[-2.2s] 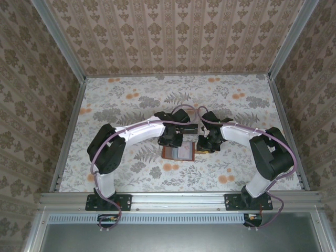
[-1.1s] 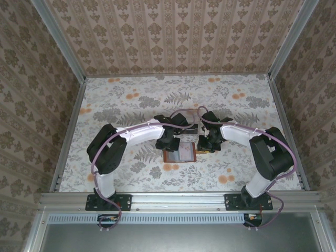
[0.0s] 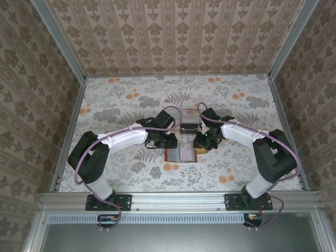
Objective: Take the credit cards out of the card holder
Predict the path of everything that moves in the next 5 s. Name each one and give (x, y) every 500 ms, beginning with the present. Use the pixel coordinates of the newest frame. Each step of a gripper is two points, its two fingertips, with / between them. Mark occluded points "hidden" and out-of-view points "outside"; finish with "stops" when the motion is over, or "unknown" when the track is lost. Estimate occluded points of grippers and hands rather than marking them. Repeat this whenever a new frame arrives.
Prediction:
robot's left gripper: (172, 146)/(175, 146) (179, 148)/(182, 147) (180, 149)/(183, 149) (179, 150)/(183, 150) (176, 150)/(181, 149) (175, 149)/(180, 148) (176, 149)/(180, 149) (178, 149)/(178, 149) (176, 150)/(178, 150) (178, 149)/(181, 148) (180, 150)/(181, 149)

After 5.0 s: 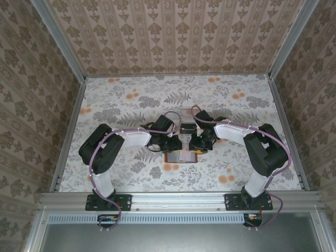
pale pink credit card: (185, 152) (183, 152) (181, 152) (184, 152) (180, 153) (176, 154) (176, 153) (177, 153) (177, 152) (176, 150) (180, 140)
robot's left gripper: (180, 150)/(181, 149) (178, 149)/(179, 149) (176, 149)/(177, 149) (179, 149)/(179, 149) (178, 150)/(178, 150) (171, 151)/(171, 151) (172, 150)/(172, 150) (175, 150)/(176, 150) (177, 152)/(177, 152) (175, 151)/(175, 151) (175, 145)/(175, 145)
robot's right gripper: (191, 150)/(195, 151) (192, 150)/(196, 151) (192, 150)/(196, 151) (188, 149)/(191, 149) (190, 150)/(193, 151) (190, 150)/(193, 151) (190, 150)/(194, 151) (190, 150)/(194, 151) (190, 150)/(194, 151) (192, 150)/(196, 150) (197, 146)/(200, 146)

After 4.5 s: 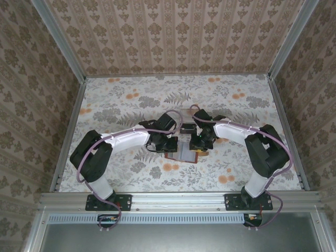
pale pink credit card: (176, 150) (180, 140) (183, 129) (186, 125) (189, 120) (191, 117) (191, 117) stops
robot's left gripper: (175, 151)/(175, 151) (175, 145)/(175, 145) (180, 130)/(180, 130) (183, 123)/(183, 123) (187, 116)/(187, 116) (186, 118)/(186, 118) (185, 118)/(185, 120) (186, 113)/(186, 117) (187, 110)/(188, 113) (187, 111)/(187, 114) (186, 113)/(186, 117)
robot's right gripper: (192, 150)/(196, 150) (197, 146)/(200, 146) (204, 141)/(208, 142) (211, 139)/(215, 140) (212, 141)/(216, 142) (212, 141)/(216, 142) (212, 141)/(216, 142) (211, 142)/(215, 143) stops

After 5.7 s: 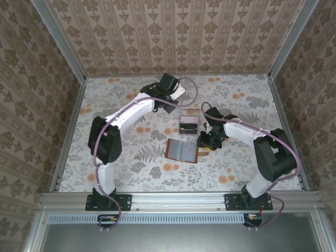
robot's left gripper: (170, 102)/(172, 104) (152, 110)/(157, 111) (160, 121)/(165, 122) (172, 134)/(177, 135) (173, 138)/(178, 138) (180, 145)/(185, 145) (187, 149)/(191, 149) (189, 151)/(194, 151) (190, 152)/(194, 152) (186, 152)/(191, 151) (177, 151)/(184, 152)
robot's right gripper: (199, 147)/(204, 149) (194, 148)/(200, 149) (190, 146)/(195, 147) (192, 146)/(198, 147) (188, 145)/(194, 146) (195, 140)/(200, 142) (201, 141)/(206, 143) (202, 143)/(207, 145) (199, 148)/(202, 150) (198, 152)/(201, 153) (198, 152)/(202, 153)

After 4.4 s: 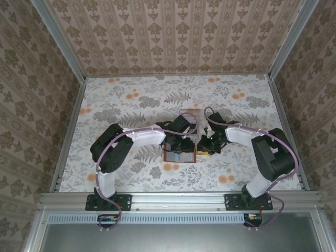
robot's left gripper: (188, 152)/(192, 152) (180, 151)/(185, 152) (172, 150)/(178, 151) (171, 149)/(177, 150) (183, 148)/(189, 148) (191, 150)/(197, 150) (187, 152)/(192, 151) (176, 152)/(184, 153) (171, 150)/(178, 152) (174, 149)/(176, 150) (178, 146)/(178, 146)

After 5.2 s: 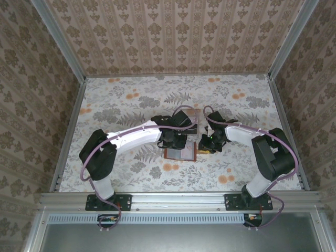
robot's left gripper: (179, 147)/(179, 147) (170, 149)/(170, 149) (165, 153)/(166, 153) (166, 147)/(169, 147) (178, 147)/(180, 147) (180, 149)/(183, 148) (178, 151)/(181, 151) (175, 150)/(179, 149) (175, 150)/(179, 150) (177, 151)/(180, 150) (176, 150)/(177, 150)
robot's right gripper: (200, 150)/(203, 151) (201, 151)/(204, 152) (201, 151)/(205, 152) (198, 148)/(202, 149) (191, 148)/(194, 149) (188, 150)/(191, 151) stops

